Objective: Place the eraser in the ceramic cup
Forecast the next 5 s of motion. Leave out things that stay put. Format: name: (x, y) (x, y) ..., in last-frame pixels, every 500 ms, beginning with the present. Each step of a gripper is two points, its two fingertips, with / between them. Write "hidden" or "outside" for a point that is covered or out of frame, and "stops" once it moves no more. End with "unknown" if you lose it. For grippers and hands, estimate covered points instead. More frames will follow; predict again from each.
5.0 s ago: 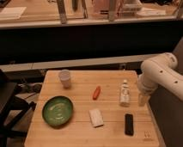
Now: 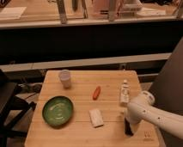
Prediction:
robot's right gripper: (134, 132)/(121, 113) (135, 132)/(121, 114) (135, 132)/(121, 113) (135, 131)/(121, 113) (135, 130)/(120, 112) (134, 130)/(119, 113) (133, 130)/(119, 113) (133, 129)/(118, 113) (133, 129)/(119, 113) (129, 125)/(123, 119) (127, 122)/(126, 121)

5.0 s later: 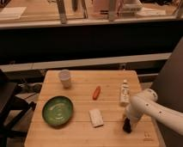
black eraser: (128, 122) (125, 118) (122, 113) (119, 109) (116, 104) (113, 100) (110, 95) (107, 90) (104, 86) (101, 81) (98, 77)
robot's right gripper: (127, 122)/(126, 121) (126, 122)/(125, 121) (125, 121)/(124, 120) (124, 117)/(123, 116) (121, 111)/(121, 110) (119, 105)/(118, 104) (117, 98)/(116, 97) (114, 92)/(113, 91) (110, 85)/(109, 84) (103, 80)/(102, 79) (98, 77)/(97, 76)

